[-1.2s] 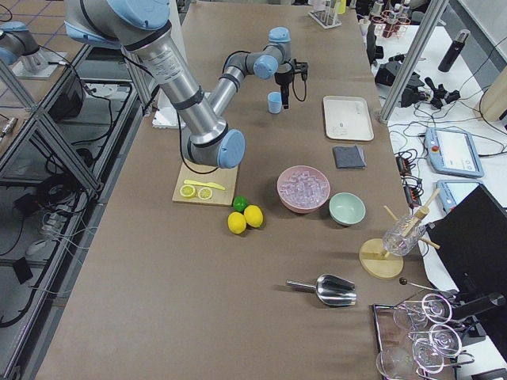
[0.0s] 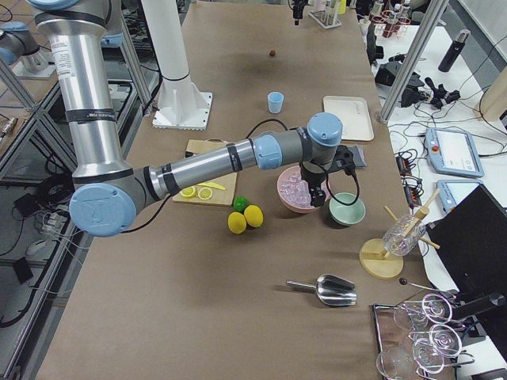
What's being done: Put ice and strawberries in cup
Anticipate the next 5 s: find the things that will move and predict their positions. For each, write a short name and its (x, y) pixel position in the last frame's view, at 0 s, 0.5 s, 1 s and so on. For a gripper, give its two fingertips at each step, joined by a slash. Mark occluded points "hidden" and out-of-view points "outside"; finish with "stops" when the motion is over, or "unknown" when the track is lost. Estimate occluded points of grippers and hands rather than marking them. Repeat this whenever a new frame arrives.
small red strawberry: (273, 53) (273, 53) (272, 53) (272, 53) (272, 53) (272, 53) (280, 57) (285, 62) (281, 70) (277, 78) (274, 85)
left gripper: (296, 25)/(296, 22) (285, 39)/(285, 36) (274, 52)/(274, 48) (273, 53)/(273, 49) (272, 54)/(272, 50) (272, 55)/(272, 52) (280, 59)/(280, 56) (285, 64)/(285, 61) (281, 72)/(281, 69) (277, 81)/(277, 78) (274, 89)/(274, 86)
right gripper: (315, 207)/(322, 205) (312, 216)/(319, 214) (309, 224)/(316, 223) (307, 225)/(314, 224) (305, 227)/(312, 225) (303, 228)/(310, 227) (301, 232)/(308, 231) (299, 237)/(306, 236) (294, 245)/(301, 244) (289, 254)/(296, 251) (284, 261)/(291, 258)

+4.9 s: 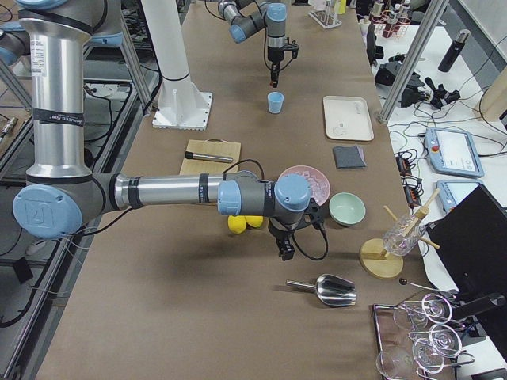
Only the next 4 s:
left gripper: (274, 88)/(274, 85) (275, 95)/(275, 91) (279, 93)/(279, 90) (287, 77)/(287, 73) (293, 55)/(293, 52) (295, 28)/(295, 25) (297, 8)/(297, 5) outside outside

